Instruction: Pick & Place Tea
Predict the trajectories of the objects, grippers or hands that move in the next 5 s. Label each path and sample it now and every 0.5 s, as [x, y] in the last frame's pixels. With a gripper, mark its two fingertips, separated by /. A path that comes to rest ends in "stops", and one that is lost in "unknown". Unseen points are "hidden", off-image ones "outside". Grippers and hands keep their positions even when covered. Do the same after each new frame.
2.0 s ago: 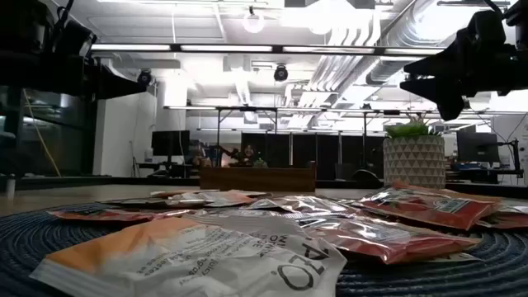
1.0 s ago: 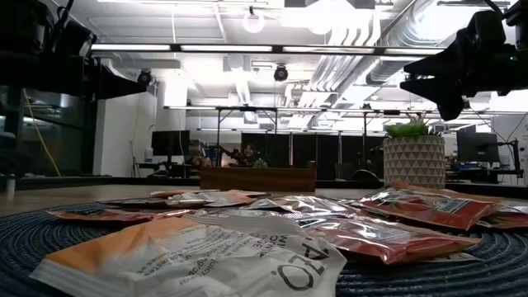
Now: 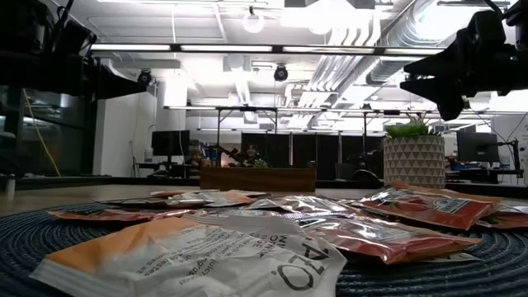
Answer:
white and orange tea bag: [185, 194] [185, 194] [185, 194] [185, 194] [185, 194] [185, 194] [185, 194] [188, 193] [192, 192] [196, 191] [196, 191]
robot's left gripper: [147, 93]/[146, 93] [147, 81]/[146, 79] [160, 83]/[159, 81] [190, 121]/[189, 114] [183, 164]/[170, 156] [189, 189]/[175, 187] [192, 191]/[178, 191] [192, 197]/[178, 197] [192, 197]/[185, 197] [198, 195]/[194, 195] [214, 177]/[208, 178]

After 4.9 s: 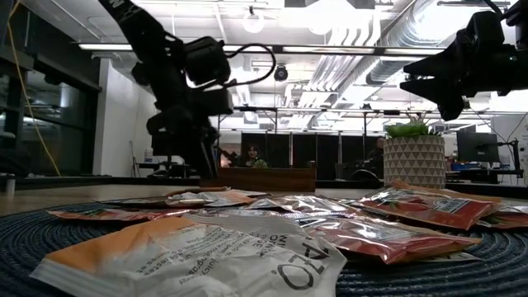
white and orange tea bag: [196, 191] [196, 191] [199, 191] [202, 191] [211, 179] [221, 164] [231, 150] [230, 143] [229, 142] [228, 148] [226, 157]
robot's left gripper: [215, 179]/[211, 179] [217, 174]/[203, 177] [214, 196]/[198, 200] [204, 216]/[190, 218] [201, 216]/[199, 216] [201, 193]/[201, 193] [232, 141]/[232, 141] [224, 133]/[224, 133] [219, 137]/[219, 137] [221, 139]/[221, 139] [221, 150]/[221, 151]

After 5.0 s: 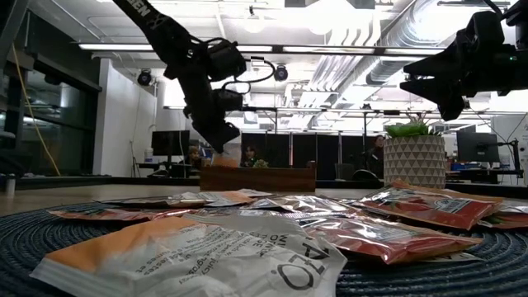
white and orange tea bag: [226, 157] [224, 168] [224, 168] [224, 168] [224, 168] hidden hidden hidden hidden hidden hidden
white and orange tea bag: [243, 194] [243, 194] [243, 194] [243, 194] [243, 194] [243, 194] [243, 193] [245, 193] [246, 192] [244, 177] [240, 159]
robot's left gripper: [221, 150]/[221, 151] [221, 151]/[223, 153] [231, 139]/[233, 141] [252, 139]/[253, 138] [250, 142]/[252, 132] [243, 166]/[245, 150] [244, 197]/[247, 180] [243, 197]/[247, 185] [244, 196]/[245, 193] [247, 187]/[247, 187] [253, 147]/[253, 147]

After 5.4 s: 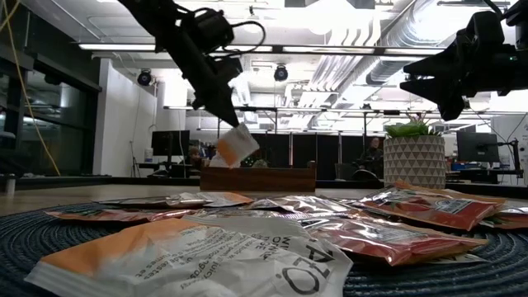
white and orange tea bag: [237, 145] [227, 155] [222, 161] [223, 165] stops
robot's left gripper: [237, 125]/[237, 125] [227, 133]/[227, 133] [220, 143]/[220, 143] [222, 152]/[222, 152] [220, 155]/[223, 154] [218, 144]/[225, 143] [219, 144]/[224, 144] [218, 147]/[221, 144] [222, 148]/[221, 146] [198, 164]/[198, 163] [204, 149]/[204, 148]

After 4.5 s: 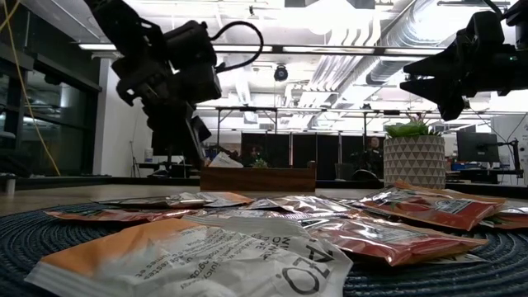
crumpled white and orange Tazo tea bag: [196, 262] [196, 262] [196, 262] [196, 262] [196, 262] [196, 262] [196, 262] [196, 262] [193, 260] [183, 257] [160, 247]
red foil tea bag: [389, 238] [389, 238] [389, 238] [389, 238] [389, 238] [389, 238] [389, 238] [389, 238] [385, 237] [371, 234] [336, 227]
red foil tea bag: [430, 206] [430, 206] [430, 206] [430, 206] [430, 206] [430, 206] [430, 206] [430, 206] [426, 206] [415, 205] [394, 203]
robot's left gripper: [198, 164]/[198, 163] [204, 149]/[204, 148] [208, 113]/[207, 112] [186, 101]/[185, 100] [154, 142]/[153, 142] [149, 147]/[149, 146] [135, 176]/[135, 175] [142, 172]/[142, 171] [146, 168]/[147, 168] [154, 162]/[154, 162] [158, 172]/[161, 169]
robot's right gripper: [404, 71]/[400, 85] [404, 69]/[400, 84] [405, 53]/[400, 73] [408, 30]/[401, 51] [357, 40]/[352, 60] [275, 101]/[271, 115] [253, 139]/[246, 146] [238, 155]/[230, 158] [242, 186]/[234, 189] [237, 211]/[236, 214] [226, 207]/[232, 209]

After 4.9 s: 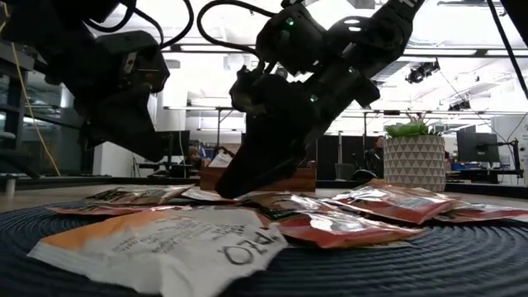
white and orange tea bag: [200, 194] [200, 194] [199, 194] [198, 194] [197, 194] [195, 194] [198, 173] [210, 125] [217, 115] [220, 130] [224, 145]
crumpled white and orange Tazo tea bag: [162, 247] [153, 244] [145, 241] [140, 238] stops
red foil tea bag: [338, 228] [327, 226] [315, 225] [307, 223] [304, 223] stops
red foil tea bag: [395, 203] [390, 203] [386, 202] [382, 202] stops
robot's left gripper: [159, 163]/[161, 161] [148, 201]/[165, 190] [175, 193]/[191, 179] [167, 197]/[182, 184] [168, 196]/[177, 188] [172, 193]/[173, 193] [188, 162]/[188, 162] [195, 113]/[195, 113] [211, 101]/[211, 101] [223, 120]/[223, 120] [227, 131]/[227, 131]
robot's right gripper: [228, 207]/[232, 210] [225, 206]/[230, 208] [224, 205]/[230, 207] [223, 204]/[229, 206] [221, 201]/[227, 204] [220, 193]/[226, 197] [233, 101]/[236, 116] [335, 100]/[332, 108] [367, 114]/[363, 119] [366, 118]/[363, 122] [365, 119]/[362, 122]

